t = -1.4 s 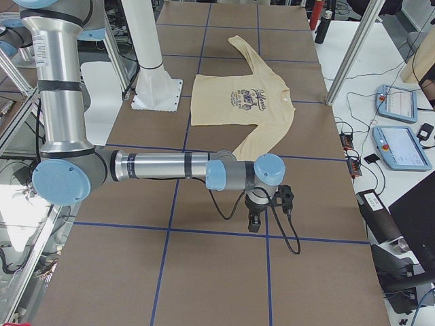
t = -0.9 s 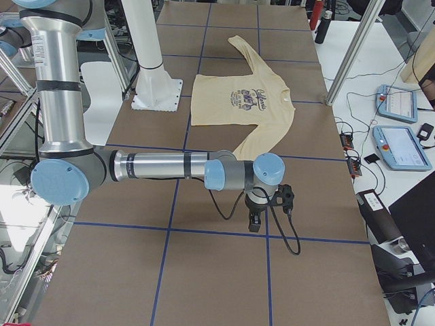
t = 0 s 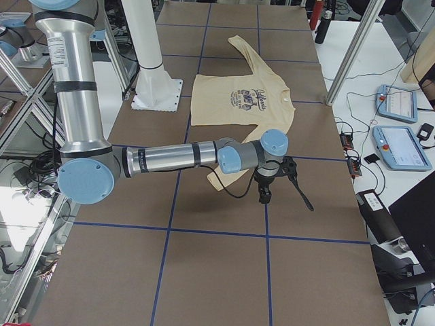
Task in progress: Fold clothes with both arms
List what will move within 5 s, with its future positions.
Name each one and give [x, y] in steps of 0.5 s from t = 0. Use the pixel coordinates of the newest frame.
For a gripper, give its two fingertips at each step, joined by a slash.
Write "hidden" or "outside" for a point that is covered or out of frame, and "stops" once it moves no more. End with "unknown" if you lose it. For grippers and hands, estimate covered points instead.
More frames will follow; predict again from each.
robot's right gripper: [257, 181]/[262, 201] [246, 178]/[250, 197] [236, 172]/[238, 190] [226, 172]/[228, 189] [219, 175]/[222, 192] [216, 176]/[219, 191] [217, 180]/[218, 189] [219, 181]/[219, 182] [226, 171]/[226, 172] [245, 137]/[245, 138] [264, 95]/[264, 96]

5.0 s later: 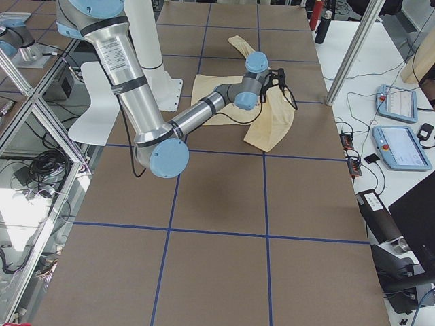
robot's left gripper: outside/[258, 4] outside/[258, 4] outside/[258, 5] outside/[259, 5] outside/[261, 6] outside/[262, 6] [262, 8]/[260, 14] [246, 22]/[246, 27] [238, 32]/[238, 37] [235, 33]/[235, 39] [234, 34]/[235, 40]
robot's right gripper: [264, 95]/[264, 96] [276, 59]/[276, 59] [272, 56]/[272, 56] [270, 60]/[270, 61] [269, 57]/[270, 62] [269, 52]/[270, 65] [265, 62]/[266, 75] [254, 79]/[254, 90] [247, 97]/[249, 109] [246, 99]/[248, 112] [246, 100]/[248, 113]

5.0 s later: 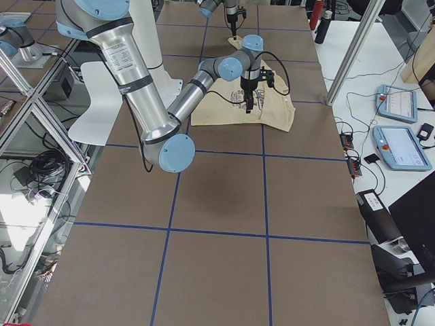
robot's left gripper: [234, 34]/[235, 40] [235, 37]/[235, 40] [235, 38]/[235, 40] [235, 39]/[235, 39] [236, 37]/[236, 37] [250, 34]/[250, 34] [260, 34]/[260, 34] [262, 53]/[262, 53] [260, 78]/[260, 78] [253, 99]/[253, 99] [250, 103]/[253, 103]
robot's right gripper: [246, 100]/[248, 113] [245, 100]/[248, 113] [246, 100]/[248, 113] [246, 101]/[248, 114] [245, 105]/[247, 118] [244, 118]/[246, 131] [240, 127]/[243, 140] stops

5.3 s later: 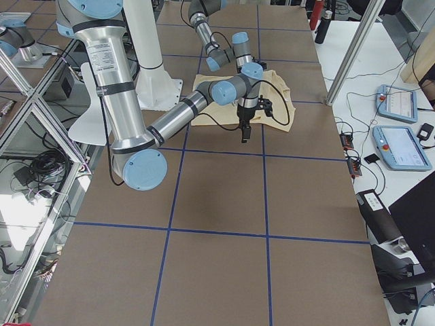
robot's left gripper: [251, 100]/[256, 100] [248, 90]/[253, 91] [237, 67]/[240, 70] [233, 61]/[235, 65] stops
robot's right gripper: [241, 128]/[244, 141] [239, 120]/[240, 133] [223, 112]/[222, 126] [206, 108]/[203, 121] [201, 112]/[197, 124] [199, 115]/[196, 127] [196, 117]/[193, 129] [194, 117]/[191, 127] [193, 119]/[191, 126] [193, 122]/[192, 123] [194, 122]/[194, 122]

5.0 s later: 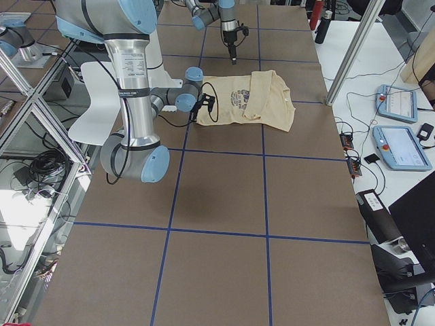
robot's left gripper: [232, 60]/[234, 65] [224, 62]/[226, 68] [203, 70]/[205, 77] [194, 73]/[196, 80] [196, 72]/[198, 79] [198, 72]/[200, 79] [197, 73]/[199, 80] [197, 75]/[199, 81] [198, 78]/[198, 79] [198, 77]/[198, 77] [197, 72]/[197, 72]

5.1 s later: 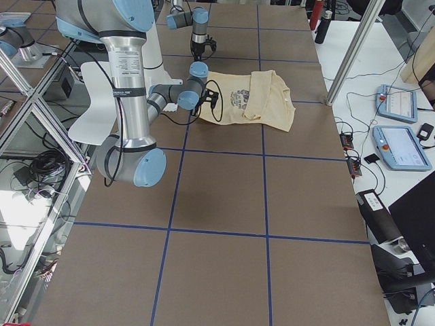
yellow long-sleeve shirt: [246, 99] [238, 100] [239, 100] [242, 100] [247, 100] [253, 100] [255, 100] stops
robot's left gripper: [196, 72]/[196, 72] [189, 73]/[189, 73] [185, 67]/[185, 67] [202, 61]/[202, 61] [227, 61]/[227, 61] [246, 55]/[246, 55] [255, 61]/[255, 61] [261, 68]/[261, 68] [266, 72]/[266, 72] [272, 72]/[272, 73] [273, 72]/[273, 72]
robot's right gripper: [194, 115]/[194, 116] [183, 112]/[183, 113] [180, 110]/[180, 110] [205, 107]/[205, 108] [233, 104]/[233, 104] [257, 100]/[257, 101] [270, 104]/[270, 104] [277, 110]/[277, 110] [281, 114]/[281, 115] stops

